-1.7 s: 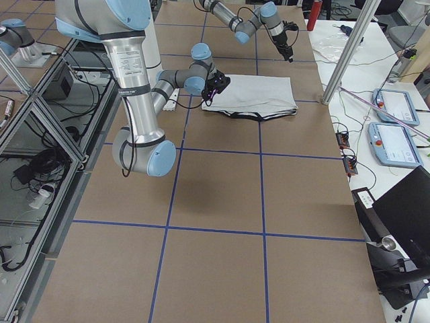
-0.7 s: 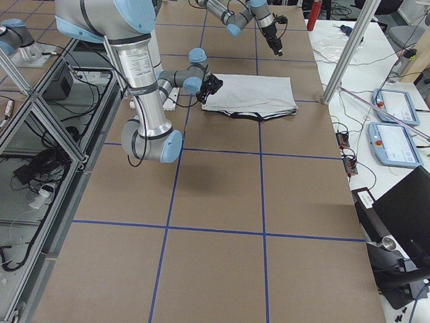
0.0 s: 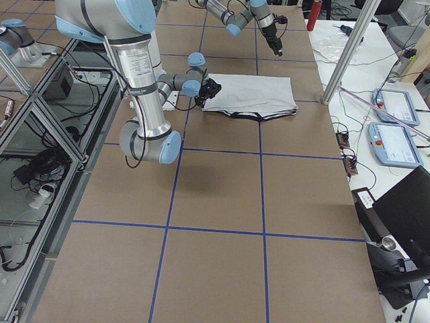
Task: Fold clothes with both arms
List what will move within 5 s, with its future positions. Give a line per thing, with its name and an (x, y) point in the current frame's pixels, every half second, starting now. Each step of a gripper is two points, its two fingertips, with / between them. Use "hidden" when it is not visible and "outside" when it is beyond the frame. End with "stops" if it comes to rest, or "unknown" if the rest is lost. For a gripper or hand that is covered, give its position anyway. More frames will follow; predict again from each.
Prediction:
robot's left gripper: (277, 55)/(281, 56) (277, 54)/(281, 56) (277, 54)/(281, 56) (276, 53)/(279, 54) (267, 57)/(270, 58) (244, 62)/(248, 62) (239, 62)/(243, 63) stops

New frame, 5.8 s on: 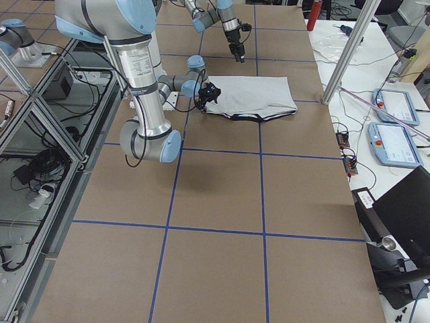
grey shirt with black trim: (248, 98) (248, 98) (247, 98) (245, 98) (245, 98) (245, 98) (244, 98) (241, 98) (238, 98) (240, 98) (245, 100)
robot's left gripper: (239, 62)/(243, 63) (239, 62)/(243, 63) (236, 63)/(240, 64) (216, 69)/(220, 70) (201, 74)/(206, 77) (200, 75)/(204, 78) (201, 77)/(201, 77) (197, 69)/(197, 69) (201, 58)/(201, 58) (226, 58)/(226, 58) (245, 62)/(245, 62)
robot's right gripper: (216, 104)/(205, 112) (214, 107)/(210, 109) (212, 105)/(211, 106) (208, 102)/(207, 103) (207, 102)/(206, 103) (207, 102)/(206, 103) (207, 102)/(206, 102) (199, 99)/(198, 100) (201, 91)/(200, 92) (225, 89)/(224, 90) (244, 94)/(243, 95)

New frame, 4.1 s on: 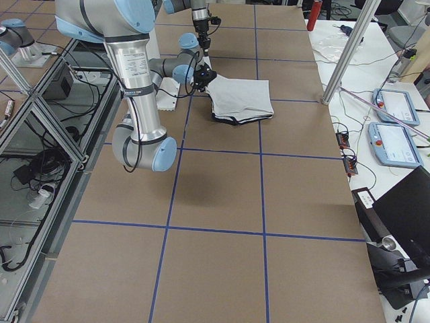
grey shirt with black trim: (237, 98) (241, 99) (246, 100) (249, 100) stops
robot's left gripper: (207, 57)/(207, 57) (232, 58)/(232, 58) (248, 64)/(248, 64) (263, 67)/(263, 67) (279, 60)/(282, 62) (279, 47)/(280, 51) (276, 23)/(274, 26) (274, 4)/(271, 8) outside outside outside
robot's right gripper: (208, 90)/(206, 91) (231, 90)/(229, 91) (248, 96)/(247, 97) (262, 101)/(260, 103) (288, 100)/(280, 111) (293, 114)/(288, 128) (300, 147)/(299, 165) (290, 172)/(291, 193) (266, 179)/(266, 200) (244, 181)/(243, 202) (240, 181)/(238, 203)

